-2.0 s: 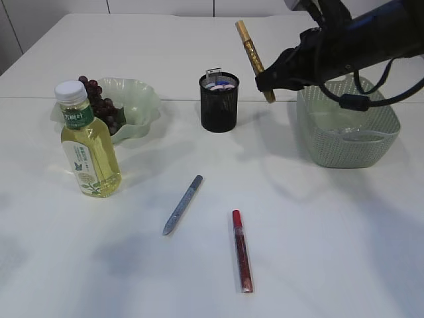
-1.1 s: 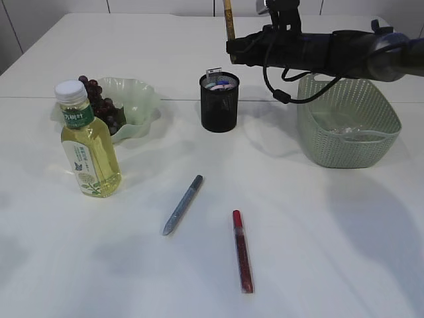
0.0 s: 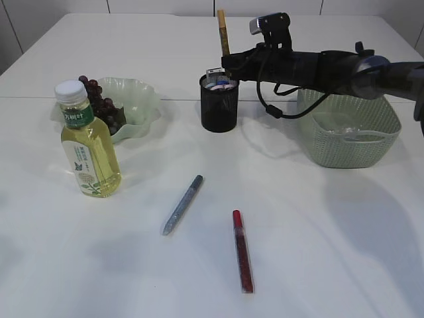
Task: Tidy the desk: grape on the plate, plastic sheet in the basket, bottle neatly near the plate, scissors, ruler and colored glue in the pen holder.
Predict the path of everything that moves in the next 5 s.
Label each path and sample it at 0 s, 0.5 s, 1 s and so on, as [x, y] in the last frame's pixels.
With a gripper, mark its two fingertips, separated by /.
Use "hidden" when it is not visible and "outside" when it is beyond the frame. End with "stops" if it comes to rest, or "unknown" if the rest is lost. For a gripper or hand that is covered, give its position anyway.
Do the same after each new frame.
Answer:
gold glitter glue pen: [225, 48] [223, 66] [221, 95] stops
black robot gripper: [222, 64]/[225, 58] [221, 66]/[222, 59] [219, 70]/[217, 60] [227, 66]/[234, 61] [236, 63]/[250, 62] [235, 115]/[254, 111] [231, 184]/[254, 176] [229, 219]/[254, 211] [227, 224]/[253, 219] [232, 237]/[255, 232] [232, 246]/[255, 241]

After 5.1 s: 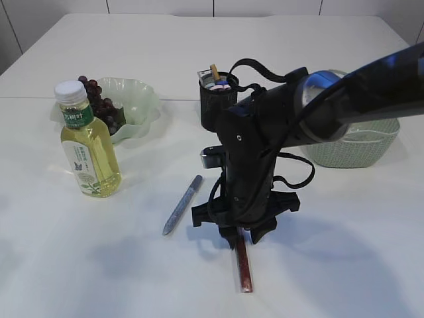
red glitter glue pen: [242, 251] [243, 251] [244, 249] [269, 137] [269, 43] [253, 45] [237, 47] [229, 63] [228, 86] [227, 95] [227, 95]
black robot gripper: [233, 248]/[254, 243] [235, 247]/[250, 244] [238, 247]/[248, 244] [263, 138]/[272, 134] [261, 38]/[268, 32] [246, 40]/[251, 34] [231, 42]/[235, 36] [224, 49]/[227, 43] [229, 32]/[230, 24] [247, 27]/[258, 28] [221, 56]/[244, 59]

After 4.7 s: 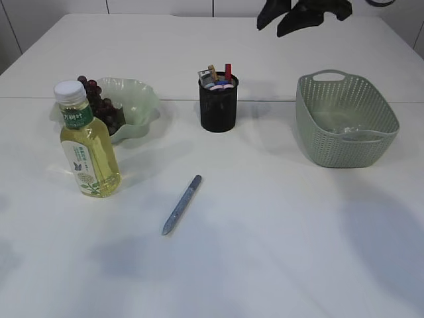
silver glitter glue pen: [183, 205] [183, 205] [183, 205] [183, 205] [183, 205] [183, 205] [183, 205] [184, 206] [197, 176] [216, 115] [222, 67]
black robot gripper: [258, 29]/[278, 36] [194, 77]/[219, 78] [162, 131]/[185, 139] [168, 164]/[188, 173] [173, 179]/[193, 188] [178, 194]/[197, 202] [180, 198]/[198, 205] [181, 205]/[191, 208] [193, 177]/[203, 179] [210, 118]/[218, 117] [214, 66]/[220, 61]

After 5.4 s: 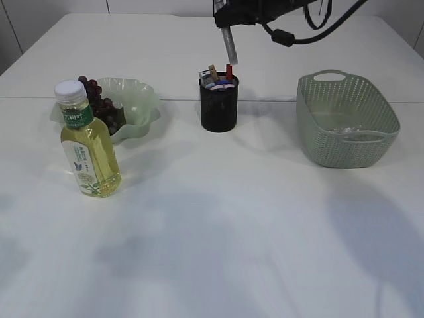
silver glitter glue pen: [226, 29] [223, 35] [222, 39] [221, 49] [218, 96] [217, 99] stops
black robot gripper: [217, 24]/[221, 15] [216, 33]/[219, 26] [216, 39]/[219, 32] [216, 44]/[217, 37] [215, 61]/[206, 49] [225, 47]/[226, 27] [296, 44]/[316, 38] outside outside outside outside

